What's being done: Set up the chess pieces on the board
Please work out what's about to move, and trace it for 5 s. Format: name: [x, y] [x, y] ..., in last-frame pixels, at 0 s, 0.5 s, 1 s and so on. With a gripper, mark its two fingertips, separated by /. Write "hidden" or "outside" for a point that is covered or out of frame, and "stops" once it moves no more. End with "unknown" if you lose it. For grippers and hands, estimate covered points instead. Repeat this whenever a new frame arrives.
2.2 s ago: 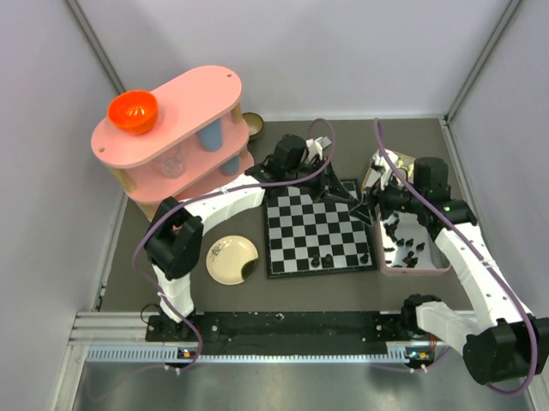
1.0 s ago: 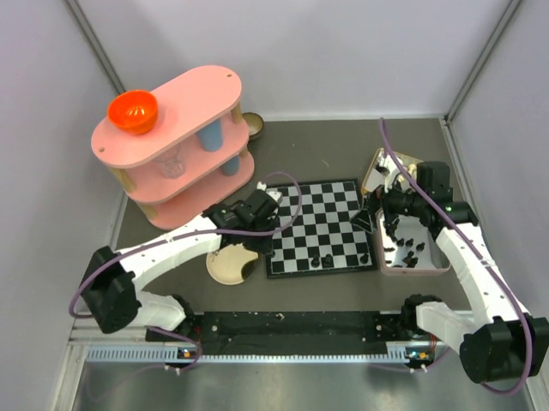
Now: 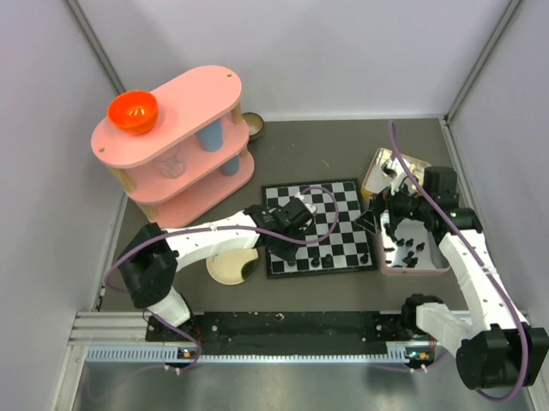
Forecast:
robot's left gripper: [291, 259]/[291, 259] [292, 262]/[292, 262] [290, 262]/[290, 262] [288, 260]/[292, 263] [279, 250]/[297, 260] [263, 207]/[292, 215] [256, 192]/[284, 200] stops
robot's right gripper: [356, 219]/[376, 204] [357, 220]/[376, 205] [357, 220]/[377, 206] [358, 220]/[378, 205] [359, 220]/[380, 205] [390, 231]/[414, 220] [407, 250]/[426, 244] [408, 259]/[420, 256] [400, 256]/[412, 253] [398, 257]/[409, 253] [403, 262]/[413, 257]

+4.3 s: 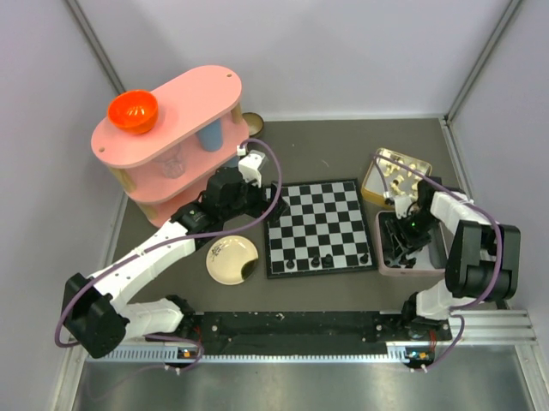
black chess rook: [404, 259] [404, 259] [403, 259] [401, 252] [395, 242] [389, 234] [384, 232] [379, 231] [378, 231] [377, 231] [336, 233]
robot's left gripper: [261, 194]/[286, 204] [260, 194]/[286, 203] [259, 195]/[285, 203] [273, 200]/[295, 209] [322, 199]/[333, 198] [357, 208]/[367, 202] [368, 221]/[379, 215] [374, 226]/[381, 221] [376, 228]/[380, 224] [376, 227]/[378, 226] [340, 210]/[342, 209]
robot's right gripper: [396, 257]/[407, 253] [403, 258]/[413, 254] [405, 265]/[411, 262] [404, 260]/[408, 258] [396, 244]/[399, 241] [386, 235]/[389, 232] [380, 234]/[382, 230] [375, 235]/[377, 231] [375, 236]/[376, 232] [373, 238]/[375, 233] [370, 243]/[381, 220]

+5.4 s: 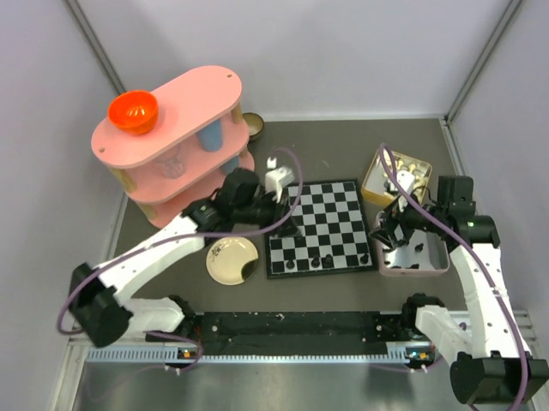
black chess rook: [298, 234] hidden hidden hidden hidden hidden hidden [278, 267] stops
robot's left gripper: [296, 229]/[299, 230] [262, 253]/[266, 254] [274, 258]/[277, 260] [277, 261]/[281, 263] [278, 263]/[281, 265] [278, 262]/[281, 264] [275, 261]/[283, 265] [269, 257]/[282, 264] [262, 230]/[288, 242] [255, 211]/[282, 219] [257, 211]/[283, 221]
robot's right gripper: [370, 232]/[384, 211] [367, 231]/[383, 212] [368, 233]/[385, 215] [368, 234]/[385, 216] [369, 235]/[386, 216] [369, 235]/[386, 216] [369, 234]/[387, 216] [369, 234]/[387, 216] [377, 243]/[398, 226] [397, 242]/[415, 234] [404, 237]/[414, 234]

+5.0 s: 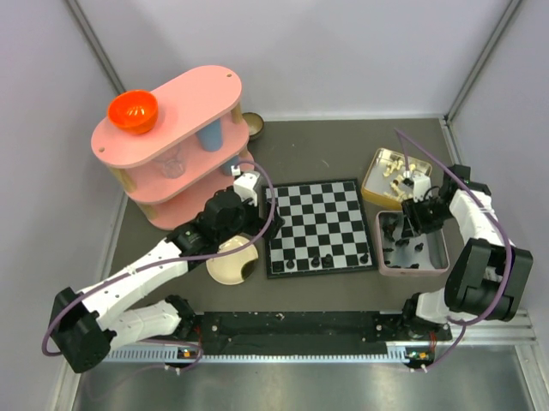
black chess bishop: [389, 228] [389, 228] [389, 228] [389, 228] [389, 228] [389, 228] [390, 227] [391, 224] [393, 221] [394, 218] [397, 217]
robot's right gripper: [404, 237]/[413, 234] [396, 241]/[403, 236] [411, 259]/[416, 250] [432, 222]/[444, 213] [428, 217]/[441, 211] [393, 227]/[402, 225] [393, 228]/[399, 229] [389, 226]/[396, 229] [393, 221]/[400, 223] [394, 220]/[399, 221] [396, 218]/[397, 218]

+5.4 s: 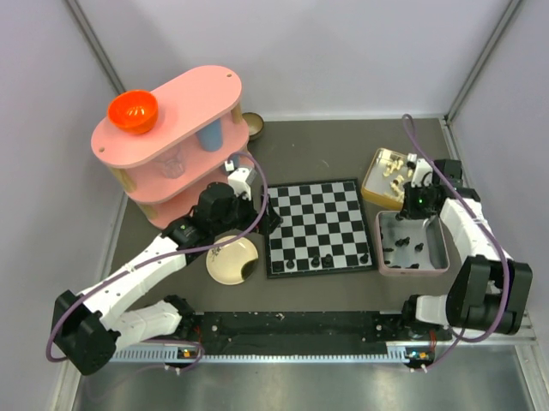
black chess bishop: [401, 216] [371, 228] [350, 250] [351, 258] [351, 259] [347, 261] [341, 259] stops
robot's left gripper: [257, 213]/[281, 219] [254, 211]/[279, 218] [241, 210]/[267, 216] [238, 215]/[264, 221] stops
robot's right gripper: [402, 215]/[403, 215] [369, 227]/[370, 226] [350, 248]/[350, 247] [353, 255]/[354, 254] [353, 254]/[353, 253] [348, 259]/[349, 258] [342, 255]/[343, 254] stops

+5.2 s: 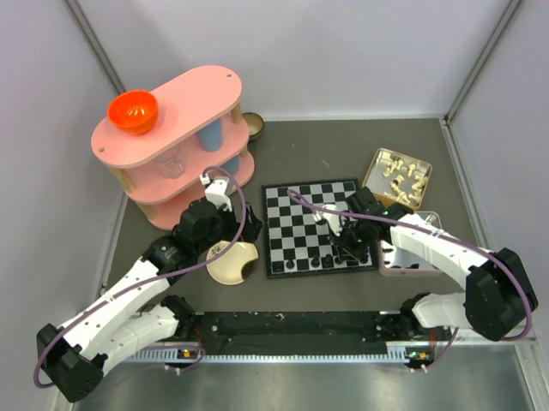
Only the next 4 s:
robot's left gripper: [236, 219]/[262, 223] [236, 219]/[262, 223] [235, 218]/[262, 223] [238, 210]/[264, 215] [254, 201]/[279, 208] [255, 197]/[280, 206] [252, 198]/[278, 207] stops
robot's right gripper: [341, 258]/[342, 256] [341, 259]/[342, 255] [343, 265]/[348, 251] [371, 231]/[383, 210] [413, 233]/[433, 225] [432, 238]/[453, 235] [435, 240]/[450, 240] [439, 241]/[443, 241] [442, 240]/[442, 240]

